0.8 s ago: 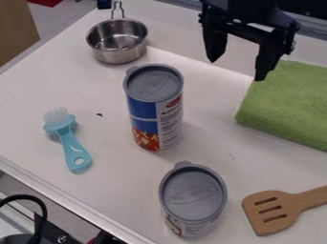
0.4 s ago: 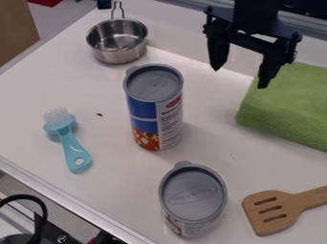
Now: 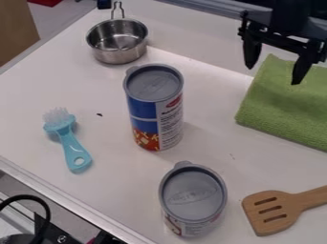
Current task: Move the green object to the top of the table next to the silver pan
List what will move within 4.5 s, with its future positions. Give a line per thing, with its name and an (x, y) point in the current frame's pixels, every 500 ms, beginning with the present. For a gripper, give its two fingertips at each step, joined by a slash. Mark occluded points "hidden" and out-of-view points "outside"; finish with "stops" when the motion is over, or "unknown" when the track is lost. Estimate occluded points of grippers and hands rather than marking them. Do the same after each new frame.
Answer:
green cloth: (302, 104) (302, 104) (302, 104) (302, 104) (280, 93) (248, 80) (221, 70) (211, 69) (207, 71) (207, 71)
black robot gripper: (250, 69)/(294, 85) (292, 82)/(312, 88) (308, 103)/(317, 106) (311, 113)/(318, 115) (283, 100)/(290, 102) (248, 85)/(254, 87) (220, 75)/(226, 77) (209, 69)/(218, 73) (197, 47)/(219, 55) (190, 34)/(229, 41)

